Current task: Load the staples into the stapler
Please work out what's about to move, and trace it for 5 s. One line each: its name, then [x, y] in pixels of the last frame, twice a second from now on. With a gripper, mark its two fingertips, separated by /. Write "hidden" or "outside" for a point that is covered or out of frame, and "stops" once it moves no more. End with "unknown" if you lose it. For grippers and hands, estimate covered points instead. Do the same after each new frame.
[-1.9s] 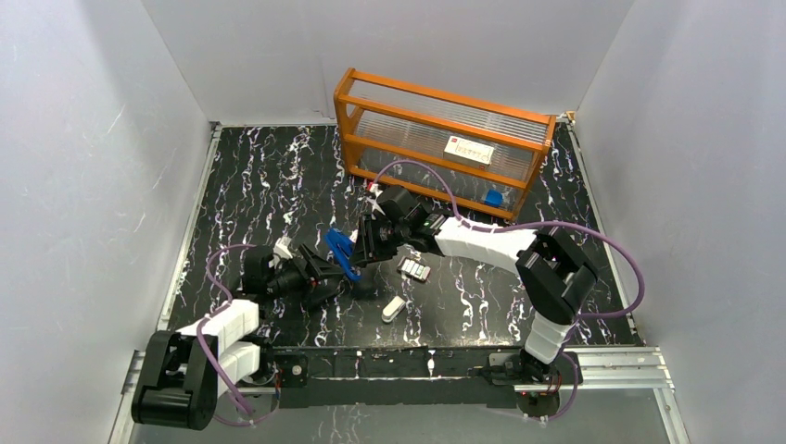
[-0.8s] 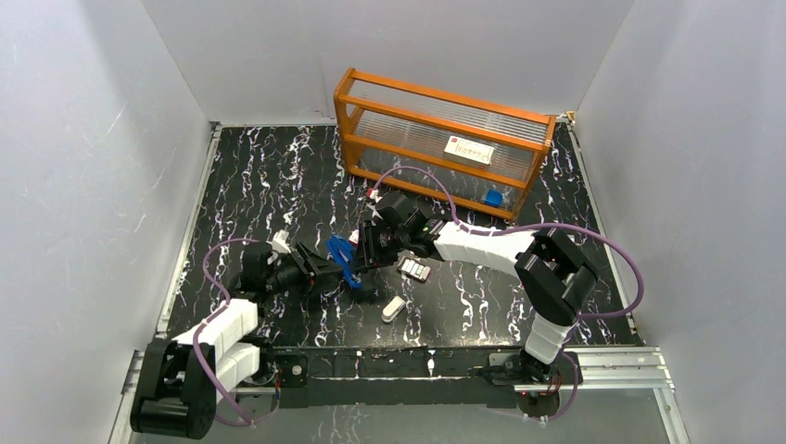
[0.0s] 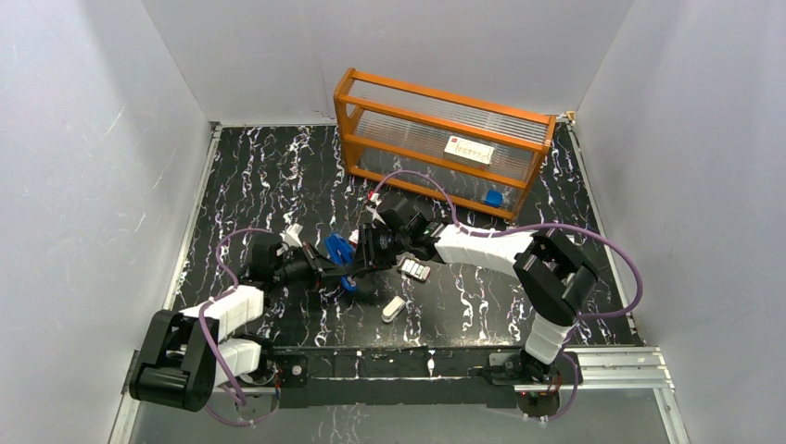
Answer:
blue stapler: [341, 260] [343, 254] [345, 251] [349, 254] [352, 257] [355, 259] [354, 269] [354, 278] stops
robot's left gripper: [349, 273]/[350, 271] [349, 271]/[350, 270] [350, 273]/[351, 272] [353, 282]/[354, 281] [355, 287]/[356, 286] [355, 290]/[356, 289] [352, 294]/[354, 291] [333, 281]/[345, 274] [329, 290]/[347, 278] [337, 296]/[353, 282] [349, 293]/[359, 284]
robot's right gripper: [349, 270]/[357, 271] [363, 252]/[370, 252] [373, 223]/[380, 224] [375, 212]/[382, 214] [374, 205]/[382, 208] [369, 206]/[377, 209] [369, 218]/[378, 219] [358, 233]/[368, 233] [351, 234]/[362, 233] stops

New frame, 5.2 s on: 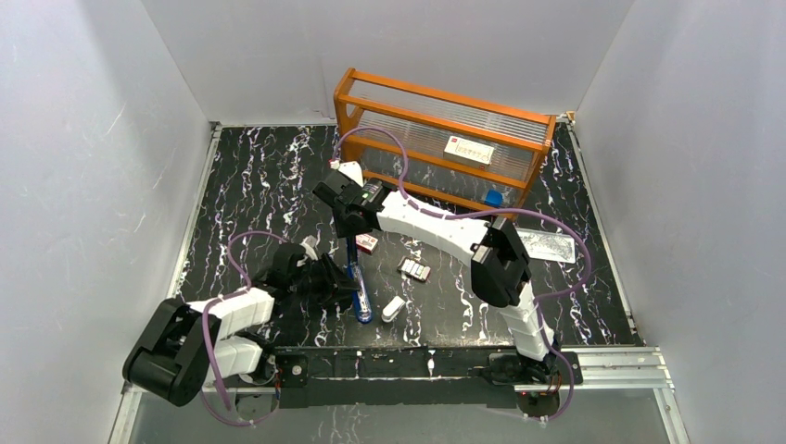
small white stapler: [393, 309] [393, 309] [393, 309] [393, 309] [393, 309] [393, 309] [393, 309] [393, 309] [393, 309] [393, 303] [394, 290]
robot's left gripper: [351, 292]/[358, 286] [354, 292]/[359, 288] [354, 292]/[359, 288] [352, 292]/[361, 285] [340, 293]/[358, 281] [321, 282]/[344, 270] [322, 285]/[345, 273] [326, 288]/[348, 277] [328, 290]/[350, 280] [332, 289]/[354, 280] [339, 287]/[358, 278]
robot's right gripper: [346, 231]/[356, 229] [343, 228]/[355, 225] [338, 222]/[359, 217] [326, 216]/[353, 208] [348, 208]/[377, 201] [409, 270]/[434, 272] [396, 299]/[422, 308] [390, 299]/[413, 310] [382, 307]/[395, 313] [383, 312]/[392, 315] [389, 292]/[397, 294]

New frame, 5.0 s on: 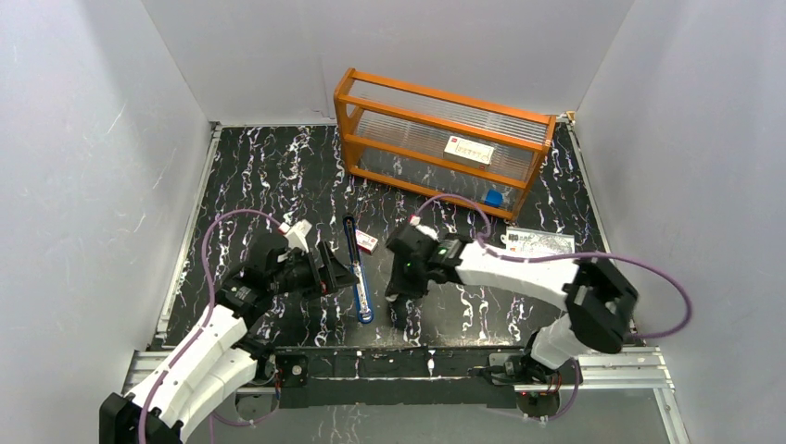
small white stapler: [394, 291] [382, 255] [377, 249] [377, 254] [377, 262] [379, 267] [381, 266] stops
robot's left gripper: [339, 287]/[358, 278] [360, 271]/[368, 259] [369, 256]/[372, 251] [371, 263]/[372, 262] [369, 268]/[371, 268] [369, 278]/[371, 278] [371, 282]/[373, 283] [371, 283]/[373, 282] [372, 264]/[374, 263] [375, 269]/[377, 268] [360, 280]/[375, 268]
robot's right gripper: [388, 293]/[397, 295] [381, 262]/[387, 261] [372, 259]/[376, 260] [374, 267]/[379, 269] [383, 270]/[388, 273] [392, 261]/[397, 264] [397, 255]/[404, 259] [388, 238]/[410, 249] [373, 244]/[396, 256] [377, 240]/[389, 246] [381, 244]/[388, 246]

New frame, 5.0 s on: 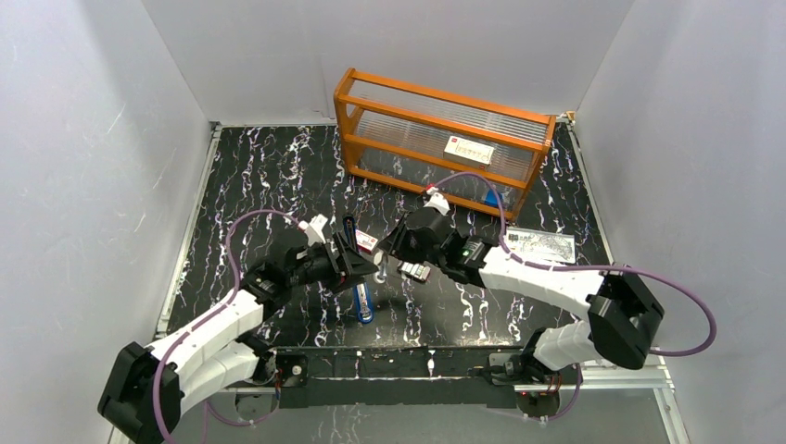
small white stapler: [379, 259] [386, 280] stops
robot's left gripper: [365, 278]/[377, 267] [321, 264]/[344, 253] [296, 262]/[324, 251] [298, 264]/[326, 254] [299, 263]/[327, 253] [299, 264]/[327, 255] [310, 260]/[337, 250] [312, 252]/[338, 242] [303, 250]/[331, 243] stops
robot's right gripper: [382, 244]/[388, 246] [383, 260]/[390, 260] [381, 268]/[389, 267] [380, 273]/[387, 271] [379, 275]/[389, 273] [372, 275]/[396, 270] [400, 252]/[427, 253] [416, 260]/[427, 262] [410, 261]/[418, 264] stops

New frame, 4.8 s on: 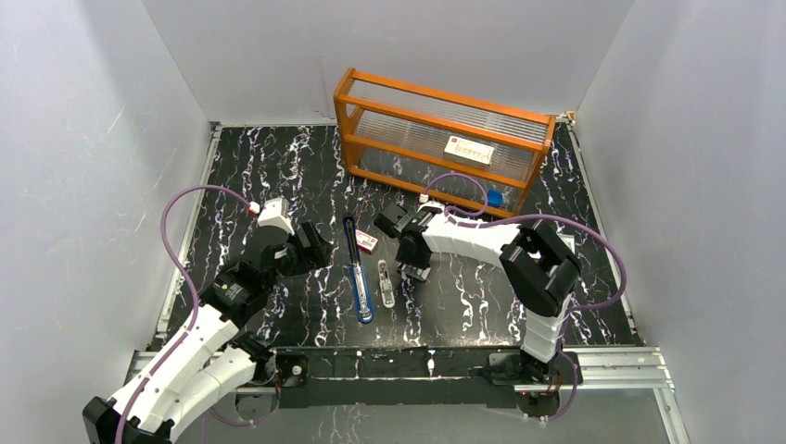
robot's right gripper: [410, 261]/[418, 264] [407, 261]/[416, 264] [410, 261]/[416, 263] [411, 262]/[415, 263] [409, 257]/[412, 258] [404, 282]/[408, 281] [407, 301]/[410, 300] [402, 306]/[415, 305] [405, 304]/[415, 305] stops

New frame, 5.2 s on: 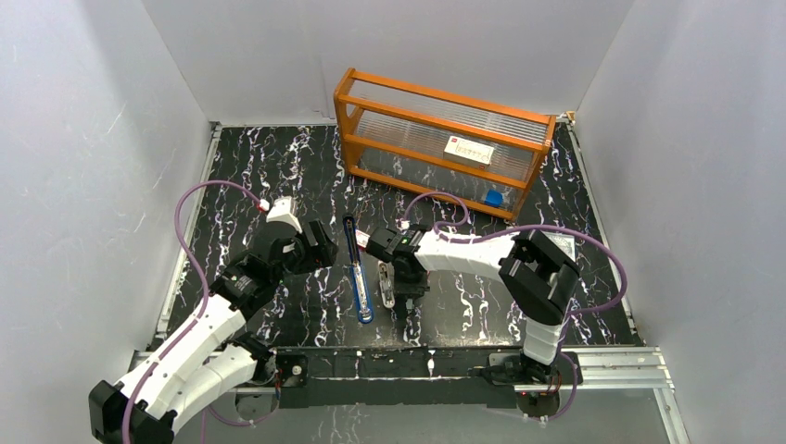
robot's left gripper: [307, 252]/[336, 246] [305, 250]/[334, 243] [306, 261]/[332, 245] [315, 262]/[336, 245] [311, 266]/[332, 251] stops
robot's right gripper: [410, 296]/[413, 296] [403, 278]/[407, 278] [387, 265]/[392, 264] [366, 260]/[370, 259] [360, 273]/[364, 272] stops

